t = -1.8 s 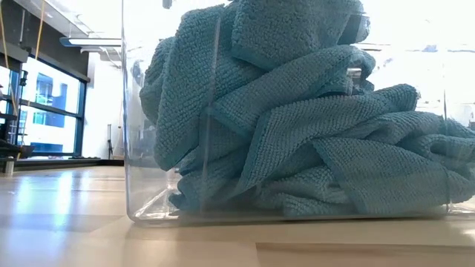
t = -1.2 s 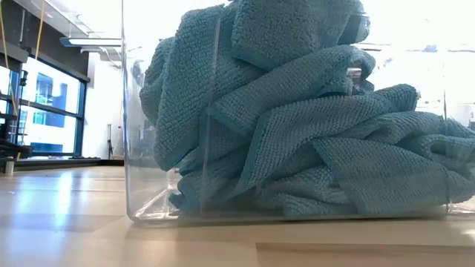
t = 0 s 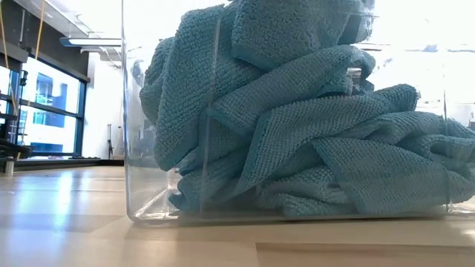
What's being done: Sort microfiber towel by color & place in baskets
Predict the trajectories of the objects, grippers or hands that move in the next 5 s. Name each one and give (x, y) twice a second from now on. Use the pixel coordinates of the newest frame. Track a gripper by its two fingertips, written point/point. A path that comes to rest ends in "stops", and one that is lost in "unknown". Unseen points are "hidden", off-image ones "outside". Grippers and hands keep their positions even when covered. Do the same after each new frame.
right gripper: (338, 41)/(360, 45) (345, 93)/(372, 90) (367, 122)/(397, 122) (374, 124)/(389, 124) (380, 123)/(385, 123) (379, 71)/(383, 71) (373, 26)/(377, 26) outside outside outside outside

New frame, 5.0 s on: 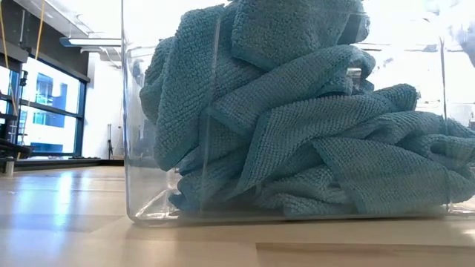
right gripper: outside (343, 7)/(347, 7) (363, 3)/(367, 3) outside outside outside outside outside outside outside outside

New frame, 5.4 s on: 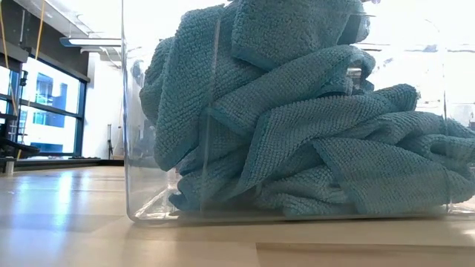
green microfiber towel: hidden (49, 37) (130, 22) (212, 6) (212, 6) (209, 7) hidden hidden hidden hidden hidden
left gripper: outside outside outside outside outside outside outside (186, 66)/(190, 66) (169, 104)/(173, 104) (161, 112)/(180, 112) (162, 73)/(190, 70)

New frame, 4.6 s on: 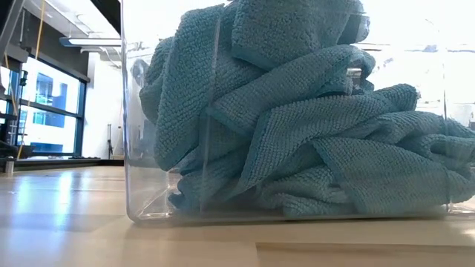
left gripper: (160, 113)/(182, 113) (163, 63)/(192, 60) outside outside outside outside (108, 70)/(138, 12) stops
right gripper: outside outside outside outside outside outside (385, 45)/(374, 4) (398, 61)/(392, 29) (404, 80)/(396, 57) (399, 80)/(387, 60) (397, 81)/(384, 62)

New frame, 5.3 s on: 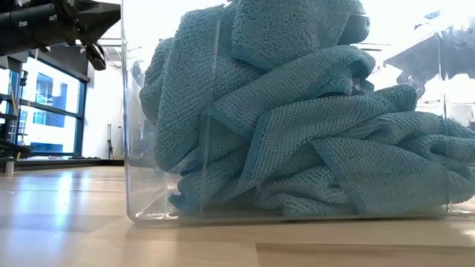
left gripper: (102, 70)/(132, 10) (98, 80)/(124, 32) (94, 90)/(117, 55) stops
right gripper: (397, 81)/(384, 62) (397, 81)/(384, 62) (397, 82)/(384, 62) (397, 82)/(384, 62) (396, 78)/(394, 57) (392, 78)/(384, 63) stops

